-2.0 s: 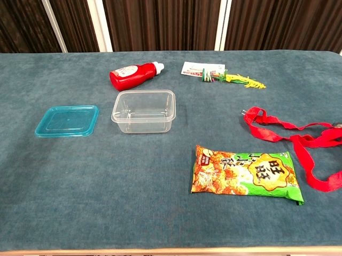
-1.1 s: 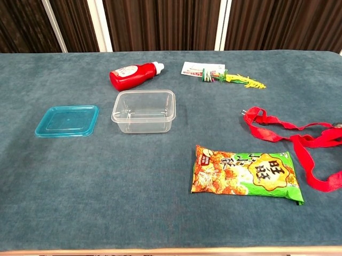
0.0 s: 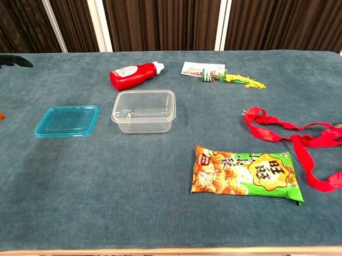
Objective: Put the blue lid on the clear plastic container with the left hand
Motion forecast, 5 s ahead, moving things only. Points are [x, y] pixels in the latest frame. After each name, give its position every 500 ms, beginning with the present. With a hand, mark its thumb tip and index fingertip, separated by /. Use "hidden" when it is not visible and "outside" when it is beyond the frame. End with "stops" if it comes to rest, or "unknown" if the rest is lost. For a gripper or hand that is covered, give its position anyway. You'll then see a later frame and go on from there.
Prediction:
blue plastic lid: [67, 121] [67, 121] [67, 121] [67, 121] [67, 121] [67, 121] [67, 121] [68, 121] [65, 118] [64, 114] [73, 99]
left robot hand: [3, 117]/[32, 66] [27, 121]/[54, 76] [37, 130]/[65, 89] [47, 134]/[74, 93] [55, 137]/[81, 96] [59, 138]/[85, 97] [59, 139]/[87, 99] [60, 140]/[87, 98] [58, 137]/[84, 97] [57, 133]/[82, 93] [65, 118]/[93, 77]

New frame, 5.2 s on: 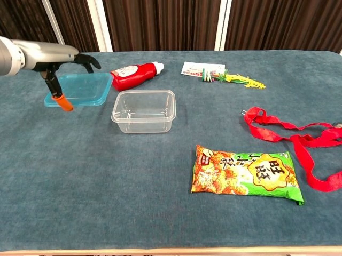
blue plastic lid: [80, 90] [115, 81] [138, 89] [145, 95] [144, 100] [144, 101] [142, 102] stops
left robot hand: [71, 109]/[100, 68] [108, 99]/[133, 60] [133, 107]/[154, 69] [140, 114]/[161, 76] [140, 119]/[159, 82] [140, 121]/[160, 83] [138, 122]/[159, 84] [137, 124]/[159, 86] stops

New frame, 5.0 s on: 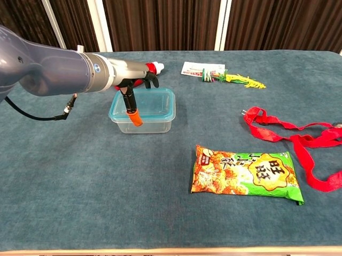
left robot hand: [139, 125]/[157, 86] [137, 125]/[157, 86] [137, 125]/[158, 84] [134, 125]/[157, 83] [134, 125]/[157, 82] [135, 125]/[157, 82] [135, 126]/[158, 82] [135, 125]/[159, 82] [133, 123]/[161, 79] [137, 111]/[160, 79] [149, 91]/[158, 86]

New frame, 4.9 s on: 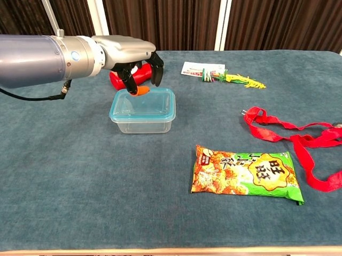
left robot hand: [148, 89]/[158, 85] [152, 98]/[159, 91] [149, 105]/[161, 88] [121, 110]/[157, 73] [117, 110]/[152, 73] [119, 114]/[154, 77] [121, 115]/[156, 78] [122, 115]/[156, 78] [122, 113]/[151, 81] [119, 109]/[140, 85] [118, 111]/[138, 87]

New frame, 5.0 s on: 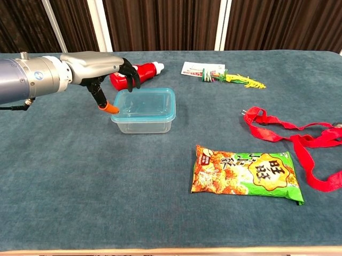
left robot hand: [118, 111]/[138, 87] [117, 111]/[135, 87] [118, 111]/[136, 89] [118, 110]/[135, 91] [130, 99]/[149, 82] [152, 91]/[157, 88] [157, 92]/[159, 92] [159, 96]/[160, 96] [161, 97]/[162, 97] [162, 99]/[164, 99] [166, 99]/[167, 100]

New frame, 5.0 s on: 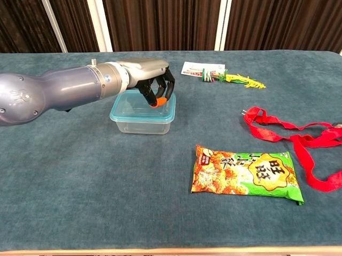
left robot hand: [166, 99]/[167, 100] [166, 100]/[167, 101] [166, 99]/[167, 99] [166, 92]/[167, 92] [164, 101]/[165, 102] [164, 110]/[165, 111] [164, 116]/[165, 117] [161, 120]/[162, 120] [160, 122]/[162, 123] [159, 124]/[160, 124] [157, 124]/[159, 124]

